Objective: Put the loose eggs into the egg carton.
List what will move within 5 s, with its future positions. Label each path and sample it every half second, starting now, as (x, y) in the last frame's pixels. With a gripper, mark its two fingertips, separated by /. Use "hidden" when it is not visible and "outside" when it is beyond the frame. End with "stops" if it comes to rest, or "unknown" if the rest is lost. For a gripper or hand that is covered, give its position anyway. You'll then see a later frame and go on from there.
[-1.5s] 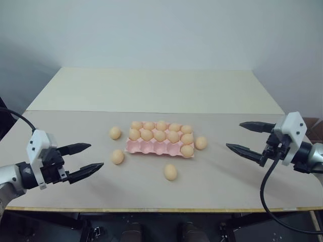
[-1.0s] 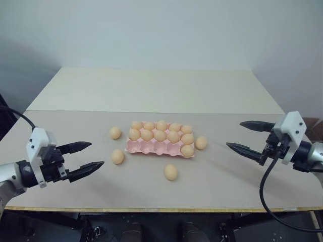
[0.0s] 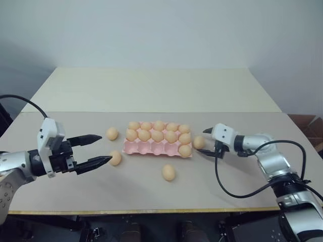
light brown egg: (199, 143) (190, 137) (180, 132) (171, 142) (168, 147) (168, 147) (168, 147) (167, 147) stops
light brown egg: (169, 172) (167, 172) (165, 171) (166, 172) (166, 172) (166, 171) (166, 171) (165, 171) (164, 172) (151, 137) (151, 147)
light brown egg: (112, 134) (110, 134) (108, 135) (108, 135) (108, 134) (109, 134) (108, 134) stops
left gripper: (102, 137)/(113, 157) (102, 137)/(112, 157) (101, 138)/(112, 157) (101, 138)/(112, 158) (99, 140)/(108, 159) (93, 144)/(102, 165) (93, 144)/(101, 165) (101, 152)/(106, 175) (103, 153)/(108, 177) (97, 152)/(104, 175) (97, 151)/(103, 174)
right gripper: (202, 132)/(196, 150) (191, 128)/(185, 145) (180, 125)/(175, 141) (173, 130)/(167, 150) (204, 128)/(196, 151) (218, 135)/(211, 159) (201, 140)/(197, 164) (169, 156)/(170, 181) (160, 164)/(161, 181) (150, 128)/(146, 145) (154, 129)/(148, 149)

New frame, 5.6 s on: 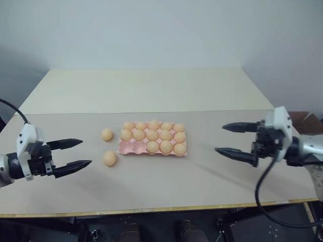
light brown egg: (110, 158) (109, 159) (111, 158) (110, 156) (107, 153) (105, 151) (103, 148) (111, 145) (123, 142) (136, 142) (139, 144)
left gripper: (83, 141)/(92, 161) (83, 145)/(92, 165) (93, 145)/(103, 163) (105, 144)/(116, 159) (101, 144)/(112, 159) (98, 145)/(109, 159) (98, 140)/(110, 153) (110, 137)/(121, 148) (128, 135)/(135, 145) (142, 133)/(147, 143) (130, 127)/(139, 144)
right gripper: (222, 127)/(215, 149) (229, 137)/(225, 161) (224, 134)/(220, 158) (220, 132)/(216, 157) (219, 133)/(215, 158) (218, 133)/(214, 159) (217, 135)/(213, 161) (216, 134)/(212, 160) stops

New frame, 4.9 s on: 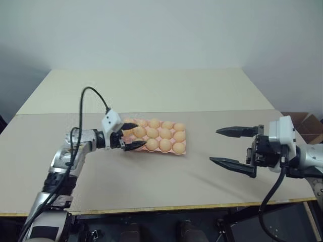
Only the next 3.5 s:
light brown egg: hidden (107, 134) (109, 134) (110, 133) (108, 133) (110, 131) (120, 130) (125, 143)
left gripper: (138, 126)/(146, 142) (99, 133)/(109, 152) (83, 140)/(94, 160) (79, 128)/(95, 141) (97, 125)/(113, 133) (106, 126)/(118, 132) (118, 123)/(128, 133) (123, 126)/(132, 142)

